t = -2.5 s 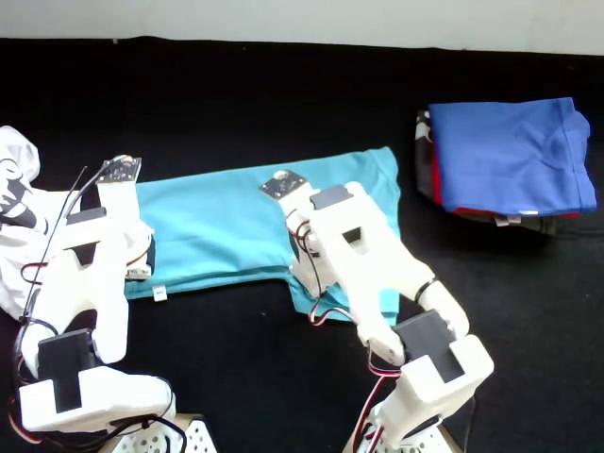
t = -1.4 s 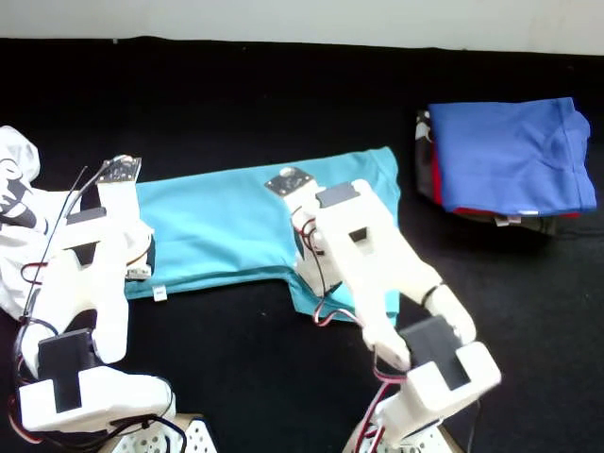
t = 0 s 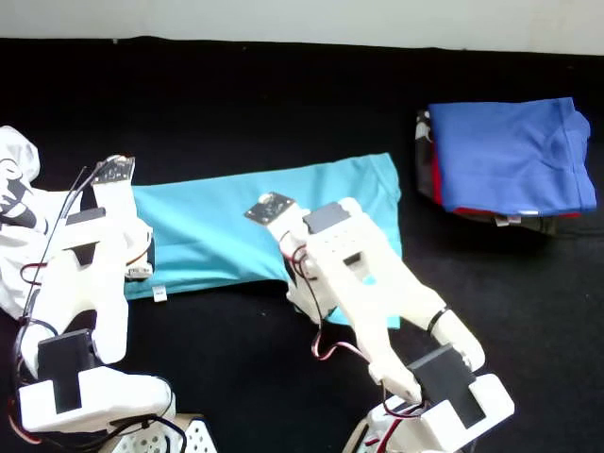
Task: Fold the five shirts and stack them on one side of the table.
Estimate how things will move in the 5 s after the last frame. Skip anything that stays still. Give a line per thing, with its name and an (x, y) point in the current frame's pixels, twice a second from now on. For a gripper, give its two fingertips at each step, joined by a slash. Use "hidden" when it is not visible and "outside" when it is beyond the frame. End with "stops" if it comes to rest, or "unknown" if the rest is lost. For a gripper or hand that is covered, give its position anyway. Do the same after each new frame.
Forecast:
turquoise shirt: (265, 233) (265, 233) (265, 233) (264, 232) (260, 228) (257, 224) (255, 221) stops
right gripper: (298, 308)/(328, 290) (309, 312)/(327, 296) (322, 308)/(331, 304) (331, 289)/(339, 286) (340, 250)/(348, 247) (347, 213)/(355, 211) (347, 186)/(354, 184) (345, 169)/(355, 166) (333, 187)/(353, 182) (311, 191)/(328, 185) (296, 180)/(313, 175)

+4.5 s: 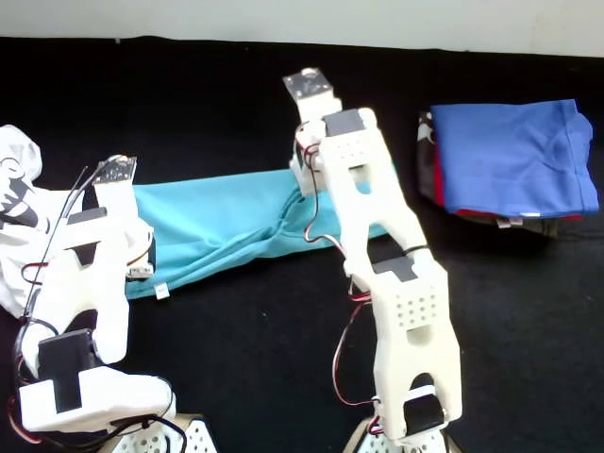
left gripper: (140, 270)/(148, 267) (140, 270)/(148, 267) (140, 270)/(148, 267) (140, 270)/(148, 267) (140, 270)/(148, 267) (140, 270)/(148, 267) (140, 270)/(148, 267) (131, 268)/(147, 264) (117, 266)/(146, 258) (102, 263)/(145, 253) (91, 252)/(125, 245)
right gripper: (311, 191)/(328, 185) (296, 180)/(313, 175) (310, 191)/(327, 185) (299, 192)/(316, 187) (289, 194)/(305, 188) (279, 195)/(294, 190) (340, 200)/(356, 196) (371, 206)/(388, 203) (381, 212)/(400, 209) (391, 219)/(412, 216) (410, 259)/(430, 257)

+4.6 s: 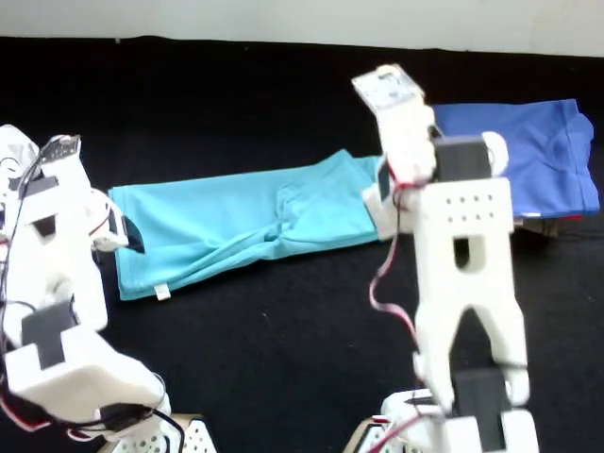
turquoise shirt: (253, 218) (238, 220) (223, 222) (218, 223) (245, 219) (277, 214) (280, 213) (281, 214) (282, 212) (285, 205) (285, 207)
left gripper: (99, 262)/(144, 252) (89, 250)/(120, 243) (80, 238)/(95, 235) (96, 221)/(103, 220) (209, 201)/(216, 202) (307, 189)/(314, 190) (317, 183)/(330, 186) (309, 183)/(333, 188) (302, 193)/(324, 199) (314, 188)/(336, 195) (282, 168)/(308, 172)
right gripper: (394, 220)/(414, 217) (414, 269)/(434, 267) (435, 318)/(454, 317) (445, 354)/(464, 354) (440, 365)/(459, 365) stops

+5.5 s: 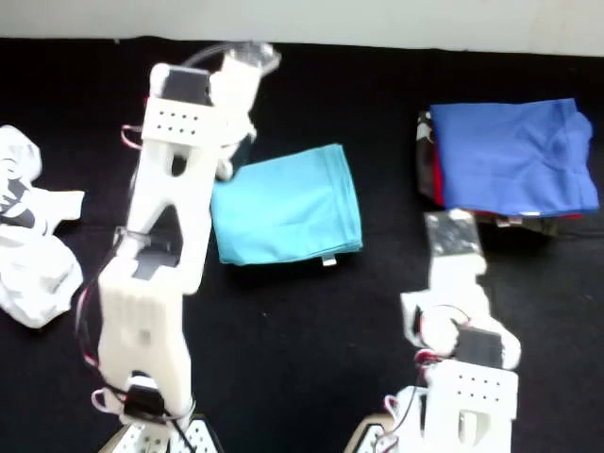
turquoise shirt: (285, 207) (282, 208) (282, 208) (282, 208) (282, 207) (282, 206) (314, 199) (393, 183) (433, 166) (456, 139) (489, 132)
left gripper: (208, 178)/(233, 180) (219, 229)/(241, 235) (202, 219)/(227, 222) (152, 229)/(180, 230) (126, 247)/(151, 249) (126, 247)/(151, 249) (127, 247)/(150, 249) (131, 248)/(148, 249) stops
right gripper: (425, 322)/(444, 319) (371, 290)/(391, 284) (361, 269)/(386, 260) (359, 216)/(388, 211) (318, 195)/(350, 189) (323, 195)/(339, 192) (358, 190)/(366, 188) (439, 176)/(447, 176) (472, 157)/(480, 157) (480, 121)/(488, 121) (514, 116)/(521, 116)

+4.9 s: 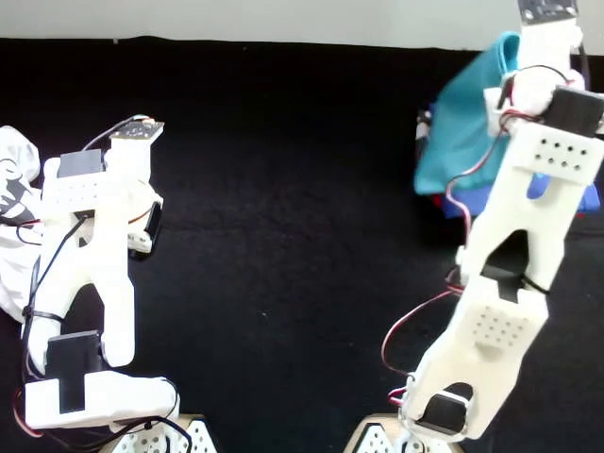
turquoise shirt: (486, 126) (500, 153) (508, 148) (512, 154) stops
white shirt with black print: (26, 232) (26, 232) (26, 232) (26, 232) (26, 232) (26, 232) (26, 232) (105, 231) (204, 230) (254, 247) (261, 251)
left gripper: (132, 248)/(147, 249) (132, 248)/(147, 249) (132, 248)/(148, 249) (119, 241)/(137, 242) (39, 252)/(57, 249) (14, 277)/(42, 270) (43, 269)/(55, 266) (118, 259)/(126, 258) (202, 250)/(210, 251) (211, 264)/(237, 269) (198, 296)/(227, 306)
right gripper: (507, 109)/(514, 109) (542, 144)/(549, 144) (554, 137)/(562, 137) (558, 122)/(580, 126) (544, 115)/(573, 124) (511, 107)/(543, 115) (488, 153)/(527, 163) (461, 211)/(498, 217) (432, 268)/(465, 269) (405, 288)/(438, 283) (368, 284)/(401, 273)

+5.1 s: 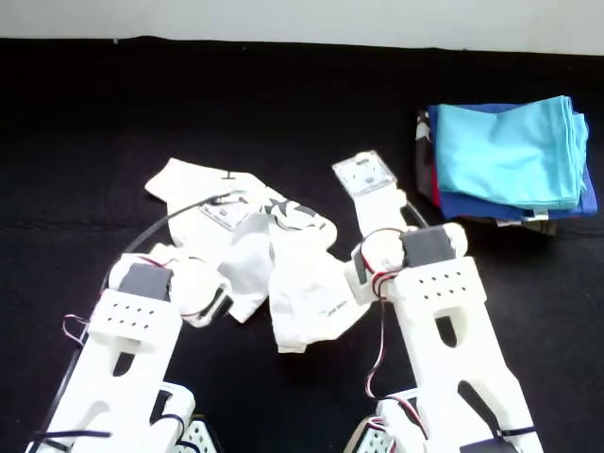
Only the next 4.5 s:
white shirt with black print: (261, 251) (261, 251) (261, 251) (259, 249) (254, 245) (253, 239) (251, 233) (250, 230) (245, 223) (243, 223)
left gripper: (195, 303)/(224, 314) (214, 311)/(242, 323) (229, 312)/(244, 319) (195, 278)/(203, 280) (129, 224)/(137, 224) (108, 224)/(116, 224) (87, 225)/(95, 225) (80, 209)/(88, 209) stops
right gripper: (361, 283)/(393, 271) (360, 280)/(392, 268) (360, 280)/(392, 268) (342, 294)/(370, 281) (312, 316)/(335, 302) (327, 265)/(349, 254) (342, 214)/(363, 207) (274, 282)/(289, 272) (321, 243)/(335, 236) (314, 229)/(329, 222)

